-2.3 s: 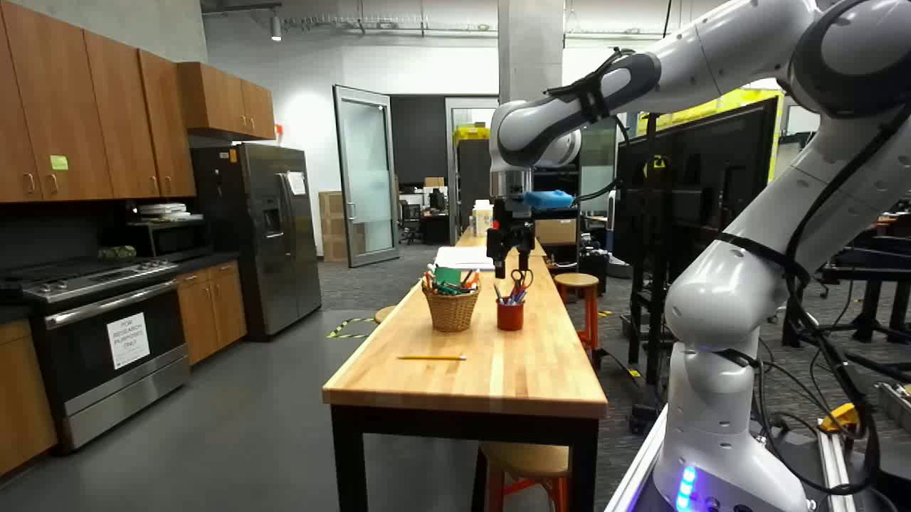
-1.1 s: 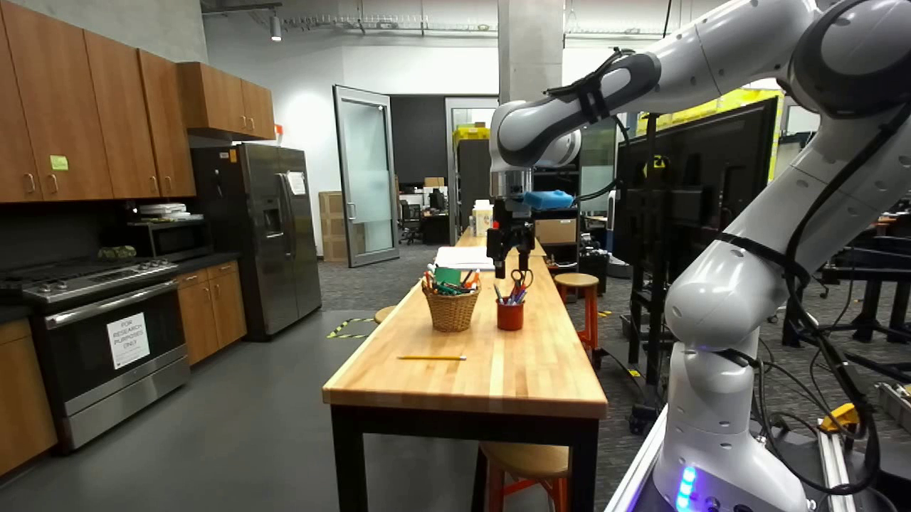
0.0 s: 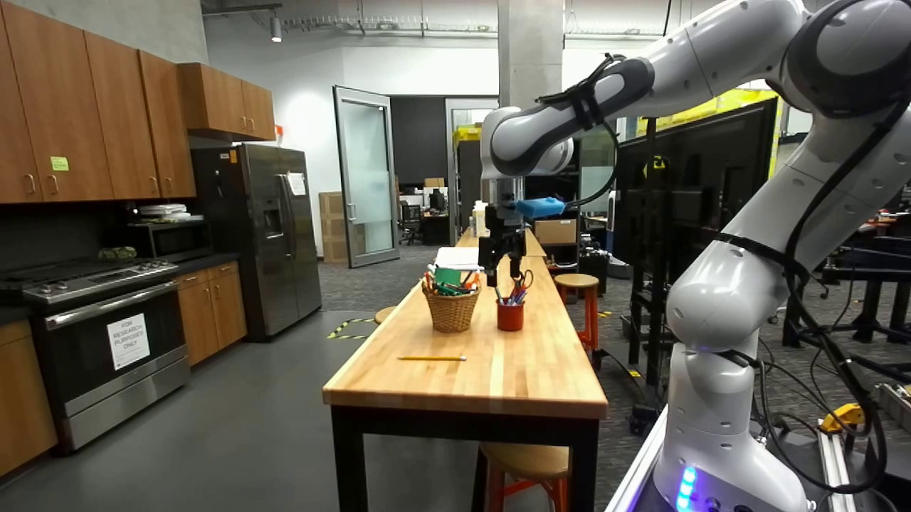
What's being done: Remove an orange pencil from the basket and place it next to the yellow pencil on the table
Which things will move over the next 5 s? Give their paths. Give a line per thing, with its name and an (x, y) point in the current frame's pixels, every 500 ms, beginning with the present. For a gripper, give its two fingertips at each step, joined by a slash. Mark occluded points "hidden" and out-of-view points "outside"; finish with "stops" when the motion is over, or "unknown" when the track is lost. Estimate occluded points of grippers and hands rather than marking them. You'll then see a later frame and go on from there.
orange pencil: (434, 302) (434, 302) (434, 302) (434, 302) (434, 302) (434, 302) (434, 302) (434, 302) (433, 298) (431, 289) (426, 276)
gripper: (514, 278)/(493, 287) (487, 289)/(463, 300) (468, 277)/(443, 288) (449, 270)/(424, 282) (440, 261)/(415, 274) (436, 267)/(411, 280) (435, 270)/(411, 283) (431, 276)/(417, 284) (429, 277)/(425, 278) (429, 266)/(426, 267) (427, 254)/(424, 255)

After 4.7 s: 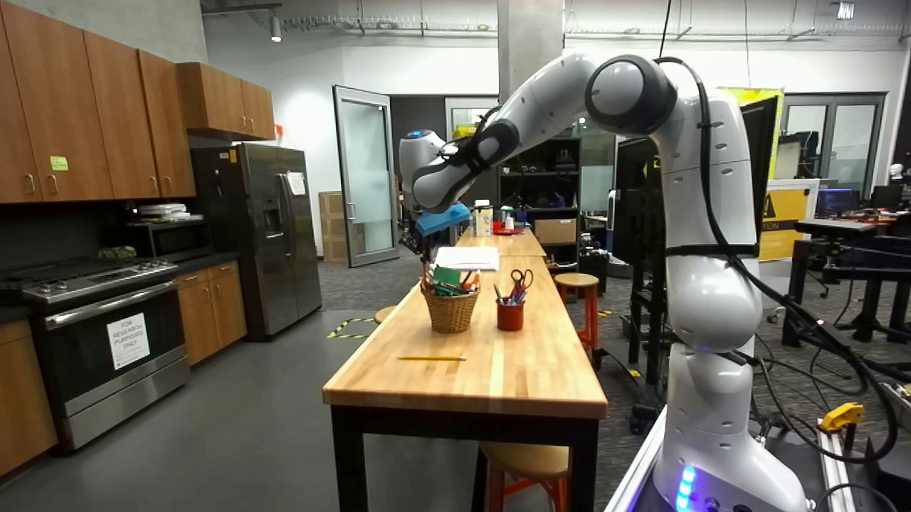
orange pencil: (428, 283) (425, 270) (434, 269) (453, 285) (472, 302) (480, 321) (478, 336) (473, 340) (470, 344) (471, 355) (468, 361)
gripper: (428, 260)/(425, 261) (429, 249)/(426, 251) (441, 249)/(437, 251) (461, 263)/(458, 264) (480, 284)/(477, 286) (483, 301)/(481, 304) (479, 317)/(477, 320) (471, 318)/(469, 321) (465, 320)/(463, 322) (466, 320)/(461, 327) (465, 328)/(464, 329)

